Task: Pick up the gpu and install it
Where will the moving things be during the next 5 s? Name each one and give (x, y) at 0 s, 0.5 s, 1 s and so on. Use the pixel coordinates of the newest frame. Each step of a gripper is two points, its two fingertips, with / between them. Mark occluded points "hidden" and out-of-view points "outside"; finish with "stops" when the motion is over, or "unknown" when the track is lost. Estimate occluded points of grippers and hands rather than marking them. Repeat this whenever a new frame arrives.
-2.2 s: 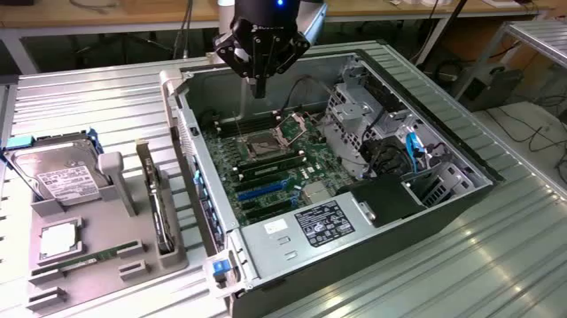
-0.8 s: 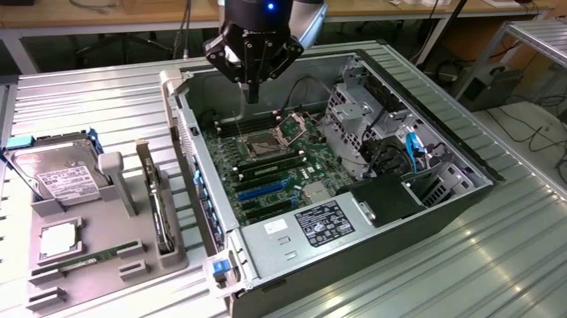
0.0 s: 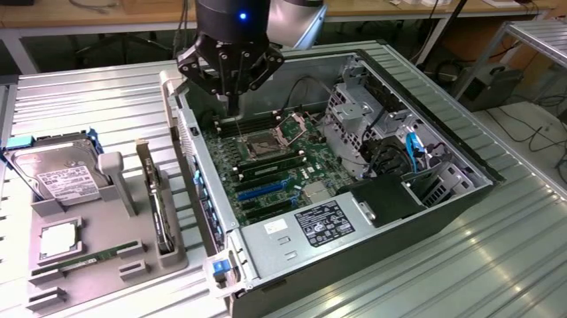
gripper: (229, 112)/(228, 113) (213, 119)/(213, 119) (194, 126)/(193, 126) (171, 137)/(170, 137) (159, 150)/(158, 150) (152, 165)/(151, 165) (151, 165)/(150, 165) (150, 165)/(150, 165) (150, 165)/(150, 165) (144, 169)/(143, 169) (150, 170)/(135, 173)

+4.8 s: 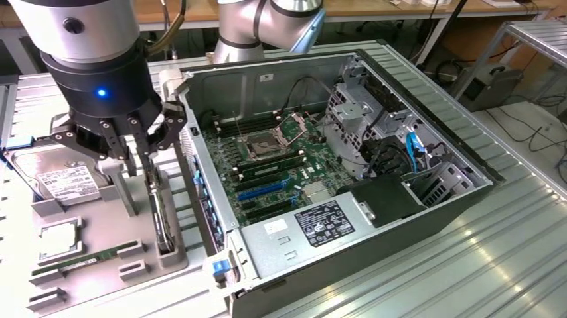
gripper: (145, 169)/(139, 171) (155, 174)/(133, 178) (156, 178)/(135, 182) (159, 183)/(138, 187) (161, 189)/(141, 194) (162, 195)/(143, 199) (164, 199)/(144, 203) (164, 201)/(145, 205) (165, 204)/(147, 208) stops

